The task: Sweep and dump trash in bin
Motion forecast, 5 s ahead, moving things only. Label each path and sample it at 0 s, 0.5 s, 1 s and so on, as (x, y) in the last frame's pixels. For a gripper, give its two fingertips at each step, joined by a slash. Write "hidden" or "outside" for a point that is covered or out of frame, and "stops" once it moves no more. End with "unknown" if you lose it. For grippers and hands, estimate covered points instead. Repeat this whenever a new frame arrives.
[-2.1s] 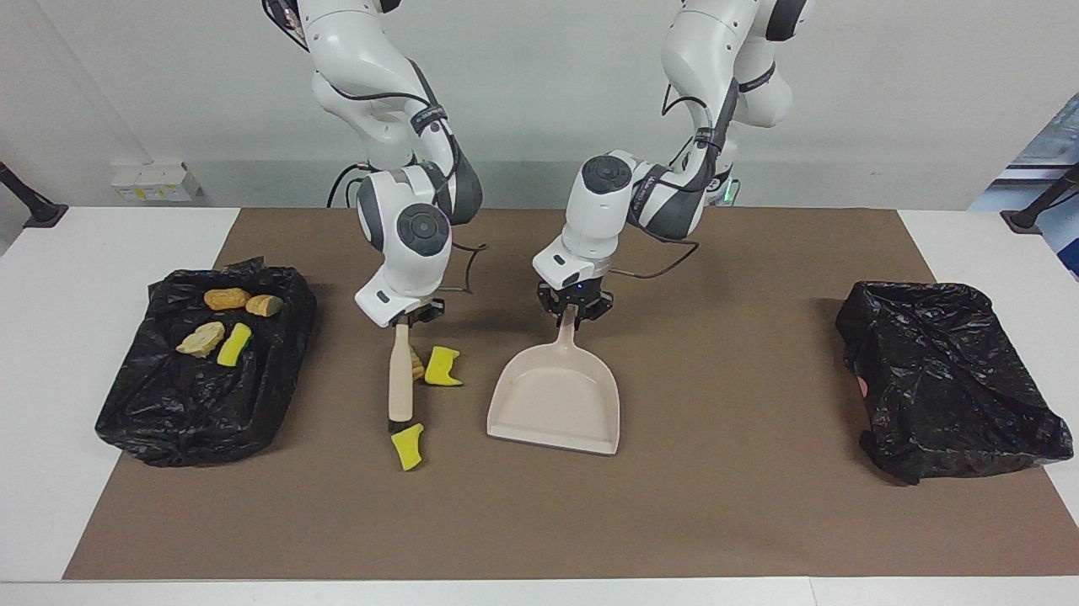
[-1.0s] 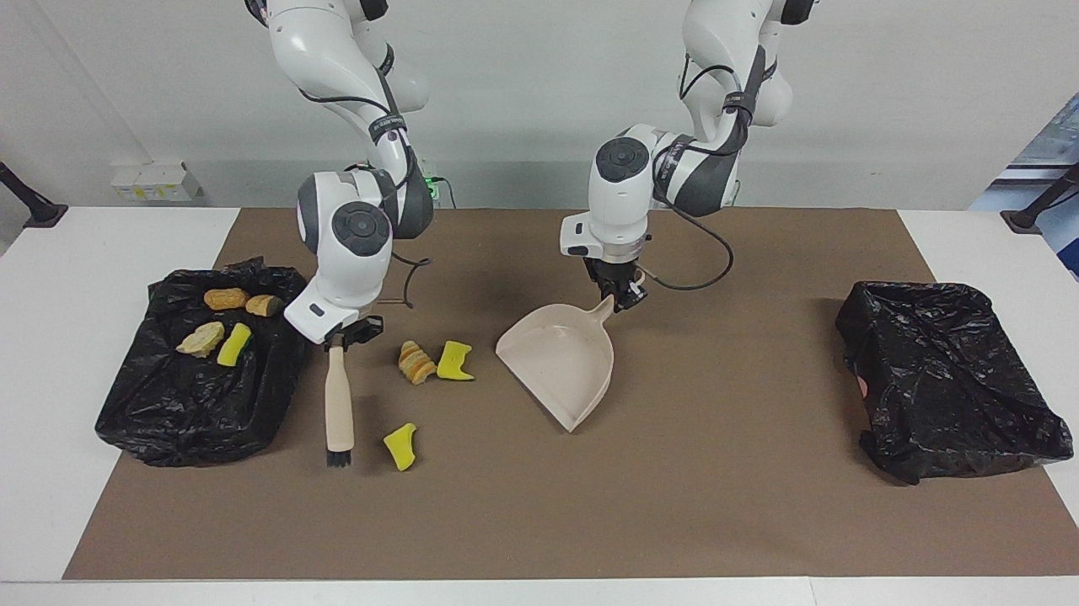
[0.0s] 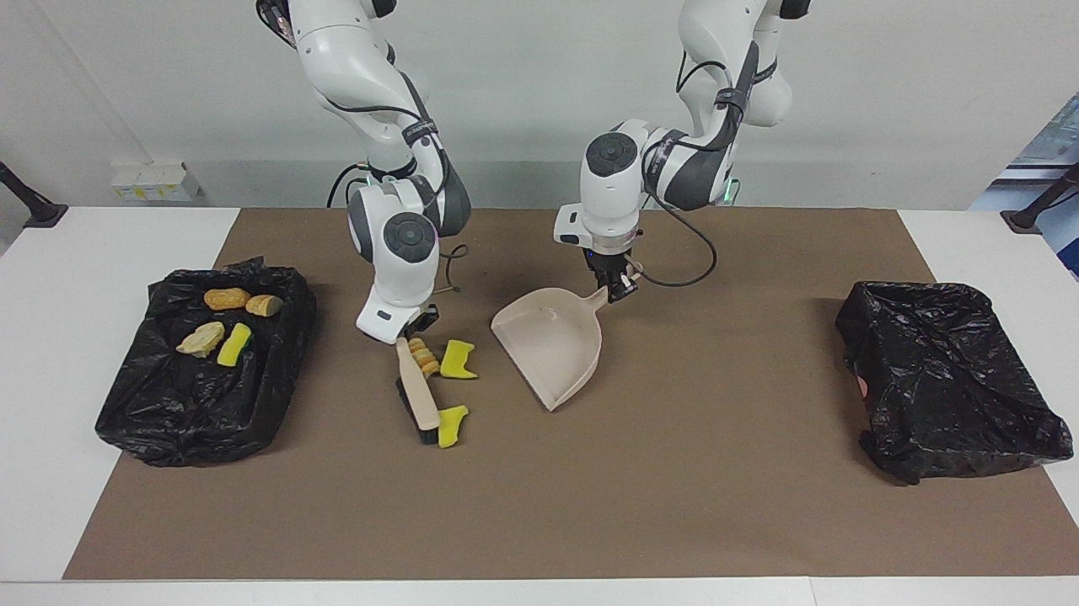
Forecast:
beige hand brush: (415, 387) (488, 349) (522, 329) (513, 313) (444, 316) (414, 330) (462, 325) (523, 306) (543, 292) (537, 279) (529, 260)
notched yellow sponge piece: (457, 359) (517, 316) (555, 313) (556, 313) (556, 309) (556, 306) (556, 305) (570, 308) stops
yellow and green sponge piece: (450, 426) (521, 387) (546, 377) (537, 368) (458, 378) (415, 391) (460, 386) (518, 360) (541, 348) (547, 335) (541, 319)
piece of croissant: (423, 357) (442, 340) (442, 340) (442, 340) (442, 340) (442, 340) (490, 335) (555, 336) (568, 340) stops
robot's right gripper: (393, 341)/(405, 338) (459, 308)/(470, 304) (503, 284)/(514, 280) (492, 267)/(504, 263) (419, 270)/(432, 269) (385, 288)/(398, 288) (447, 282)/(459, 281) (506, 265)/(517, 261) (517, 250)/(529, 245) (502, 241)/(514, 237) (500, 220)/(511, 214)

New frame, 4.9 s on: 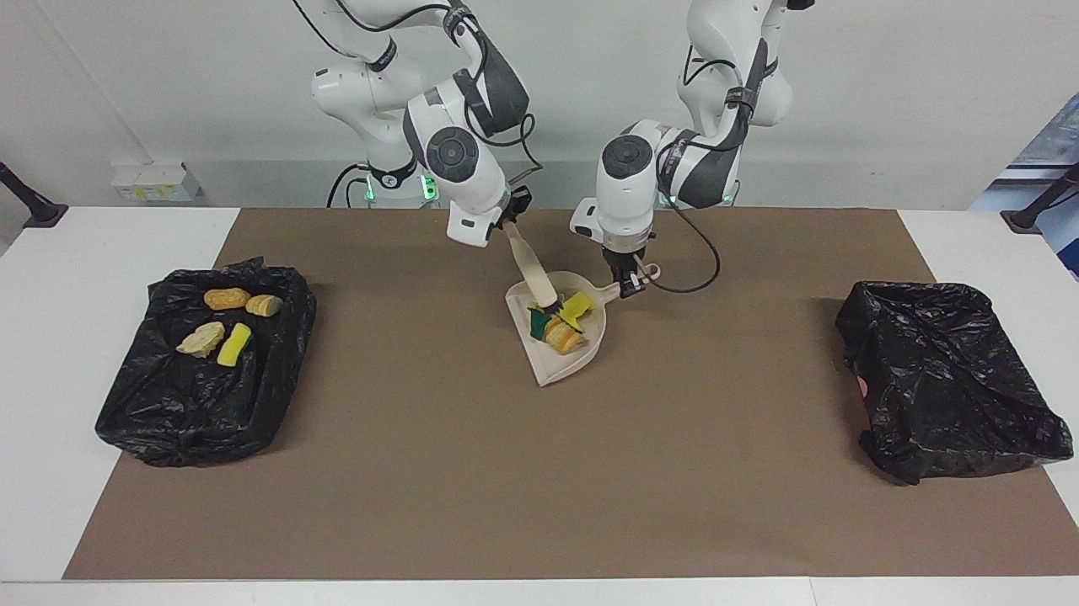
beige hand brush: (529, 266) (528, 231) (539, 207) (538, 207) (551, 235) (580, 262) stops
beige dustpan: (561, 323) (564, 325) (569, 330) (595, 333) (676, 330) (787, 319) (893, 314) (977, 320) (1022, 329) (1033, 338) (1042, 320)
notched yellow sponge piece: (575, 308) (578, 313) (583, 318) (607, 323) (688, 320) (799, 309) (904, 304) (990, 308) (1032, 316) (1017, 329) (1017, 318)
yellow and green sponge piece: (541, 323) (543, 297) (548, 298) (570, 300) (648, 294) (756, 282) (856, 279) (939, 284) (979, 294) (979, 304) (987, 288)
piece of croissant: (563, 337) (565, 337) (569, 341) (591, 345) (673, 344) (789, 334) (897, 330) (978, 335) (1013, 347) (981, 367) (951, 380)
robot's left gripper: (619, 285)/(625, 297) (626, 294)/(631, 306) (632, 301)/(637, 314) (659, 309)/(664, 321) (739, 309)/(745, 322) (862, 294)/(871, 308) (979, 282)/(991, 296) (1073, 282)/outside outside outside outside
robot's right gripper: (501, 226)/(511, 220) (498, 194)/(508, 189) (512, 170)/(522, 165) (515, 170)/(526, 167) (539, 198)/(550, 196) (572, 225)/(583, 224) (567, 241)/(580, 240) (557, 240)/(597, 236) (527, 233)/(572, 228) (456, 224)/(507, 215) (352, 234)/(410, 224)

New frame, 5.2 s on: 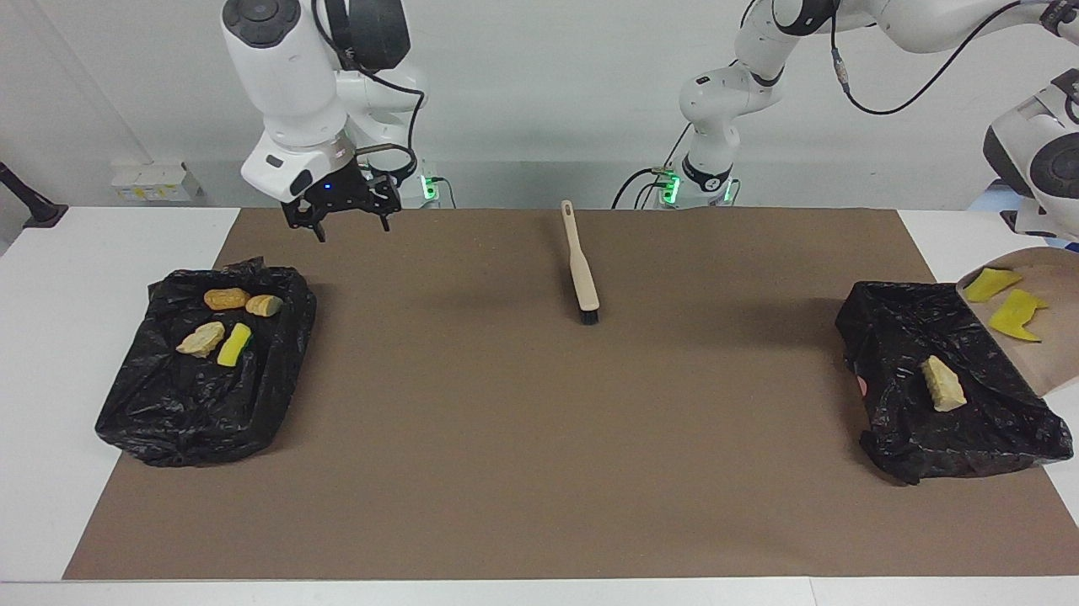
beige dustpan: (1045, 315) (1049, 306) (1057, 302) (1058, 306) (1052, 313) (1061, 291) (1041, 304) (1029, 321) (1031, 306) (1024, 293) (1029, 269)
notched yellow sponge piece: (1017, 315) (980, 340) stops
yellow and green sponge piece: (990, 283) (998, 277) (1008, 271) (1008, 273) (998, 280) (1012, 266) (989, 280) (967, 294) (969, 283) (963, 273) (980, 230)
robot's left gripper: outside outside outside outside outside outside outside (1062, 237)/outside outside outside outside
robot's right gripper: (322, 237)/(380, 228) (250, 235)/(312, 229) (256, 226)/(317, 221) (268, 225)/(328, 221) stops

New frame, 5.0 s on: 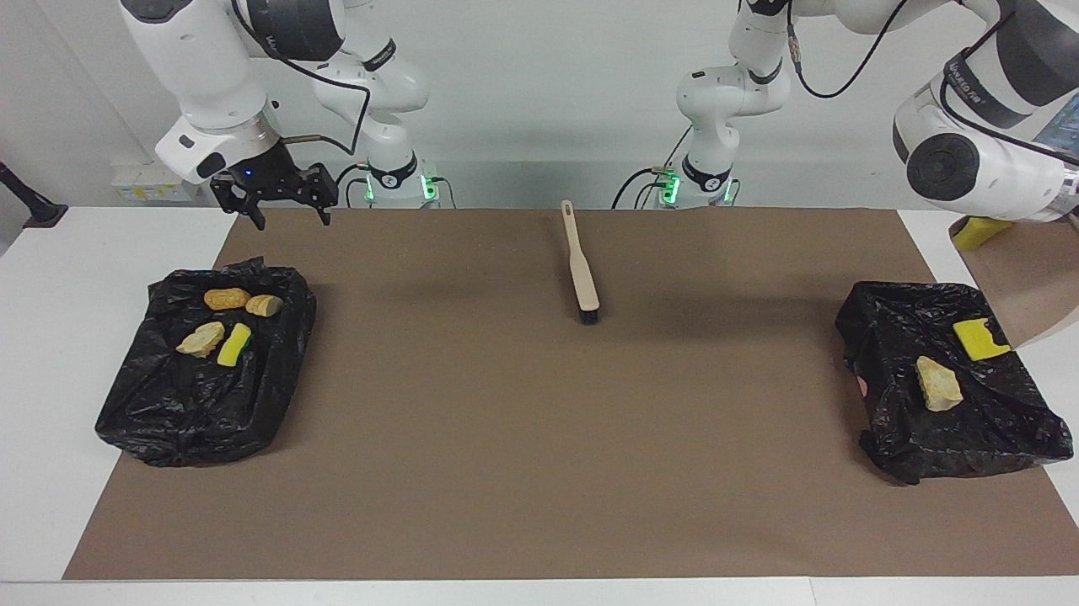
beige dustpan: (1028, 269) (1040, 278) (1048, 297) (1037, 314) (945, 358) (843, 379) (727, 397) (639, 426) (609, 427) stops
yellow and green sponge piece: (980, 231) (967, 276) (943, 337) (920, 340) hidden (920, 340) stops
robot's left gripper: outside outside outside outside (995, 276)/(1017, 285) (882, 304)/(902, 314) (743, 313)/(762, 319) (629, 347)/(646, 348) (598, 352)/(615, 353) (589, 354)/(614, 355) (606, 345)/(656, 346)

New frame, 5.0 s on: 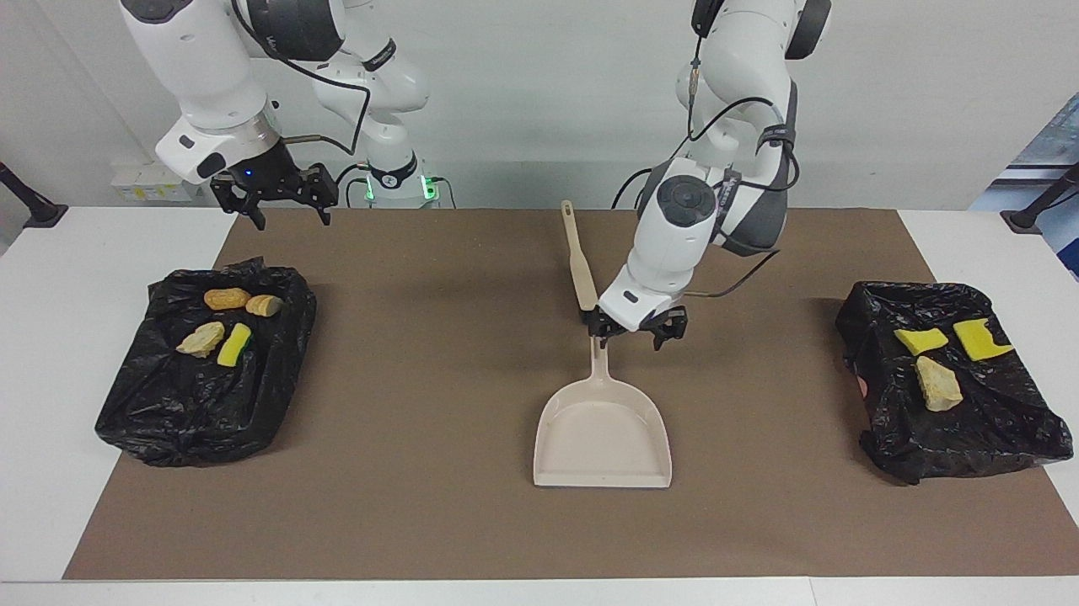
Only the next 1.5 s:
robot's left gripper: (605, 346)/(655, 347) (735, 269)/(793, 274) (806, 189)/(868, 195) (827, 180)/(890, 185)

